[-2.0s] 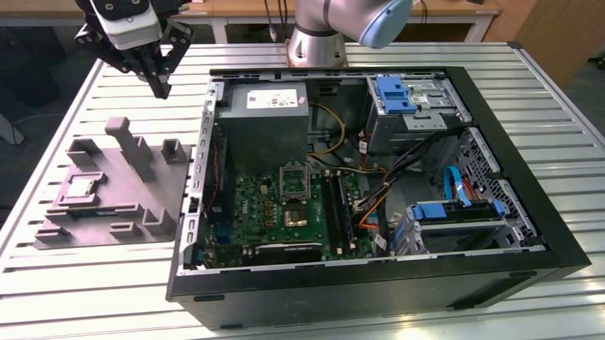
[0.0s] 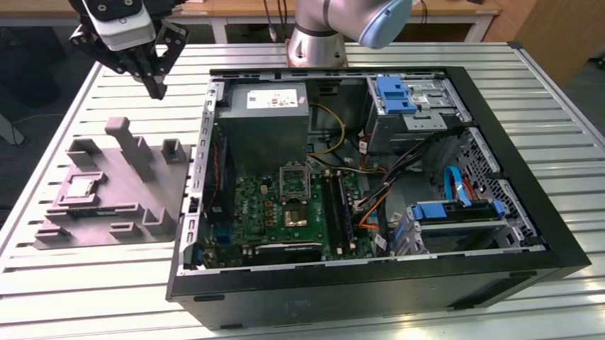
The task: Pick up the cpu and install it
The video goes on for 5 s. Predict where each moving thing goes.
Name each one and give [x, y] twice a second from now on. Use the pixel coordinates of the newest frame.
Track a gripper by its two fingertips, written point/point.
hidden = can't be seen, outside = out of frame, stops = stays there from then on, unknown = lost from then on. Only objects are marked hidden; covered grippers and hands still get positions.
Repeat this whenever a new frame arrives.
gripper: [162, 100]/[162, 100] [161, 100]/[161, 100] [160, 100]/[160, 100] [159, 100]/[159, 100] [158, 100]/[157, 100] [156, 100]/[156, 100] [155, 101]/[154, 101] [153, 101]/[153, 101] [152, 101]/[151, 101] stops

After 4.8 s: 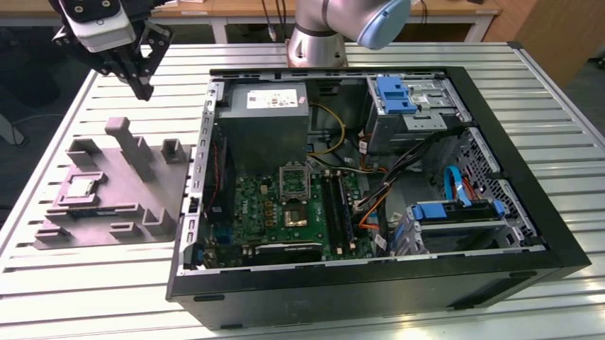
gripper: [149, 101]/[149, 101] [147, 101]/[147, 101] [145, 101]/[144, 101] [142, 101]/[142, 101] [140, 102]/[140, 102] [136, 102]/[136, 102] [134, 102]/[133, 102] stops

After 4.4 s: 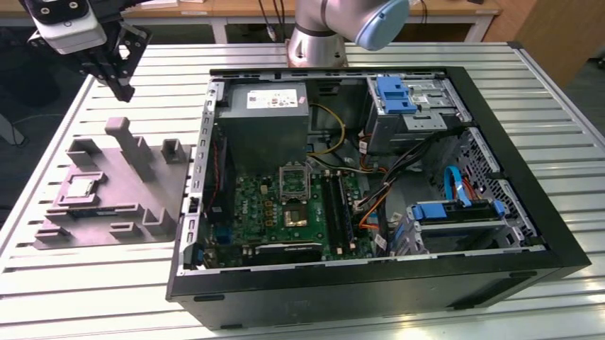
gripper: [130, 103]/[130, 103] [129, 103]/[129, 103] [128, 103]/[128, 103] [127, 103]/[127, 103] [126, 103]/[126, 103] [125, 103]/[125, 103] [124, 103]/[123, 103] [122, 103]/[121, 103] [120, 103]/[120, 103] stops

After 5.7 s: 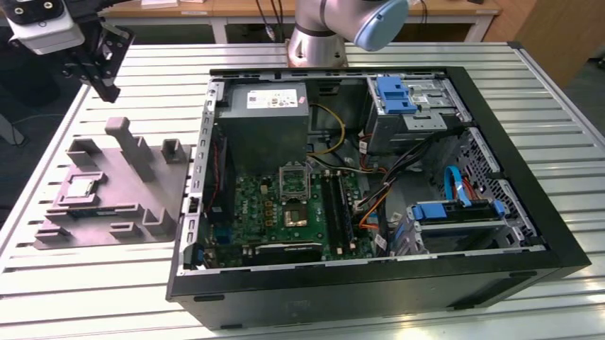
gripper: [116, 103]/[115, 103] [114, 104]/[114, 104] [113, 104]/[112, 104] [111, 104]/[111, 104] [109, 104]/[109, 104] [107, 105]/[106, 105] [104, 105]/[104, 105] [103, 105]/[103, 105] stops

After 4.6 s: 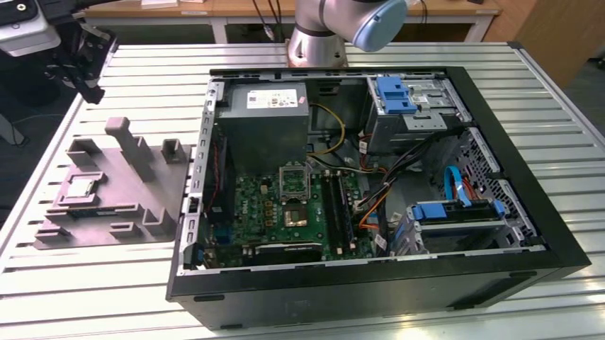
gripper: [100, 105]/[99, 105] [99, 105]/[99, 105] [98, 105]/[97, 105] [96, 105]/[96, 105] [95, 105]/[95, 105] [94, 105]/[94, 105] [93, 105]/[93, 105] [92, 105]/[91, 105] stops

